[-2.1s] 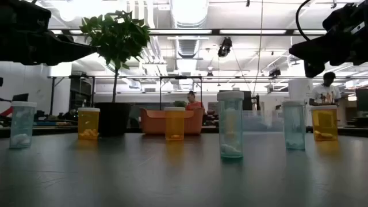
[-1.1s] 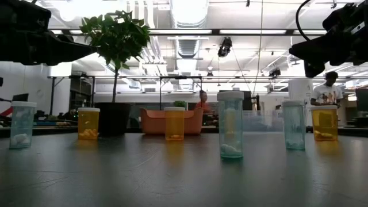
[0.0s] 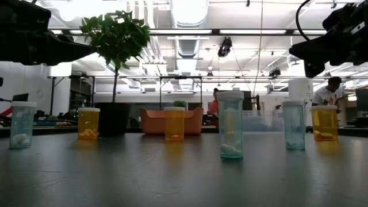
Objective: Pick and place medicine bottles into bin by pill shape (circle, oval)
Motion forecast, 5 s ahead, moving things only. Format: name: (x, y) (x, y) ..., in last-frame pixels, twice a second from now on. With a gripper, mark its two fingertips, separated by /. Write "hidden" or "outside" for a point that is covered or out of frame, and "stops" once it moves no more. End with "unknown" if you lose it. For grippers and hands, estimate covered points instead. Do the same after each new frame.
left gripper: (97, 50)/(95, 49) (97, 50)/(95, 49) (97, 50)/(95, 49) (94, 40)/(94, 42) (87, 15)/(92, 26) (82, 1)/(91, 17) outside outside outside (170, 14)/(166, 14) (176, 70)/(181, 68)
right gripper: (289, 51)/(292, 48) (289, 51)/(292, 48) (289, 51)/(292, 48) (288, 49)/(291, 47) (287, 42)/(287, 45) (287, 38)/(285, 44) outside outside outside outside outside

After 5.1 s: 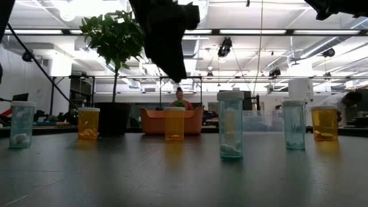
amber pill bottle with white cap: (174, 124) (174, 124) (175, 123) (176, 122) (177, 117) (179, 97) (164, 110) (156, 116) (156, 116) (156, 117) (154, 121)
left gripper: (178, 82)/(185, 78) (178, 97)/(181, 94) (179, 110)/(178, 107) (179, 113)/(177, 109) (180, 111)/(177, 107) (183, 92)/(175, 89) (168, 106)/(158, 102) (162, 112)/(151, 108) stops

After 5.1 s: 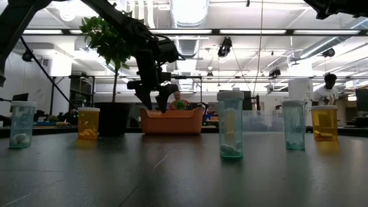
left gripper: (163, 113)/(151, 110) (170, 88)/(159, 87) (180, 36)/(173, 35) outside outside outside outside (136, 15)/(132, 19) (135, 14)/(131, 19) (134, 17)/(130, 22) (134, 26)/(130, 29)
right gripper: outside outside outside outside outside (271, 75)/(278, 75) (264, 73)/(273, 75) (260, 68)/(273, 72) (271, 59)/(296, 66) (269, 83)/(297, 87) (279, 97)/(304, 97)

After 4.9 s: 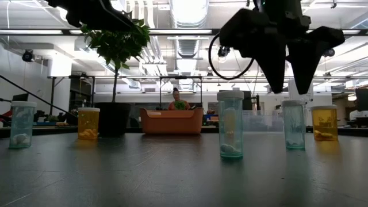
teal pill bottle with white cap: (294, 125) (294, 125) (294, 124) (273, 98) (247, 66) (247, 83) (249, 107) (247, 118) (245, 121) stops
right gripper: (277, 93)/(302, 94) (285, 112)/(308, 109) (286, 110)/(306, 107) (267, 87)/(282, 85) (243, 58)/(253, 59) (243, 76)/(251, 77) (245, 100)/(253, 100) (243, 111)/(251, 110) (242, 113)/(250, 112) (239, 106)/(250, 106) (233, 77)/(241, 78)

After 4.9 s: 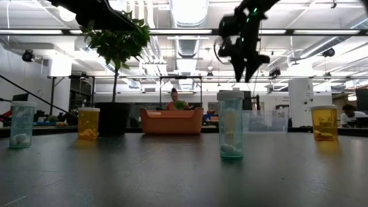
amber pill bottle with white cap: (89, 124) (89, 124) (89, 124) (89, 124) (89, 124) (89, 124) (89, 124) (91, 121) (126, 102) (175, 79) (204, 73)
left gripper: (135, 26)/(131, 29) (138, 22)/(134, 28) (143, 23)/(140, 34) (133, 44)/(126, 54) (113, 77)/(99, 82) (97, 105)/(78, 106) (97, 113)/(77, 112) (99, 118)/(79, 116) (134, 97)/(116, 97) (182, 74)/(167, 75) (210, 68)/(196, 72)
right gripper: (237, 82)/(247, 82) (228, 50)/(232, 56) (233, 31)/(232, 40) (238, 30)/(235, 39) (239, 34)/(236, 42) (240, 37)/(236, 45) (240, 37)/(237, 45) (240, 38)/(237, 46) (240, 35)/(237, 42) (244, 26)/(241, 32) (264, 14)/(258, 20)

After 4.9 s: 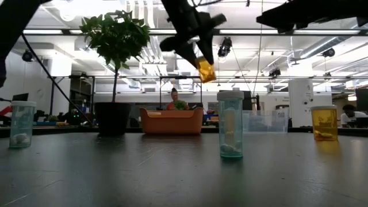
amber pill bottle with white cap: (205, 70) (197, 88) (187, 104) (186, 113) (186, 119) (184, 122) stops
left gripper: (212, 64)/(198, 68) (202, 85)/(190, 86) (192, 101)/(180, 101) (192, 111)/(180, 110) (193, 113)/(181, 111) (197, 88)/(184, 88) (194, 49)/(185, 54) (167, 27)/(164, 36) (152, 22)/(150, 31) (143, 25)/(141, 34) (143, 22)/(140, 32)
right gripper: (262, 14)/(256, 20) (271, 13)/(265, 20) (271, 13)/(265, 20) (271, 14)/(265, 20) (271, 14)/(265, 21) (271, 13)/(265, 20) (271, 11)/(265, 19) (267, 15)/(261, 27) (260, 23)/(260, 34) (257, 23)/(265, 25) (227, 59)/(225, 56)

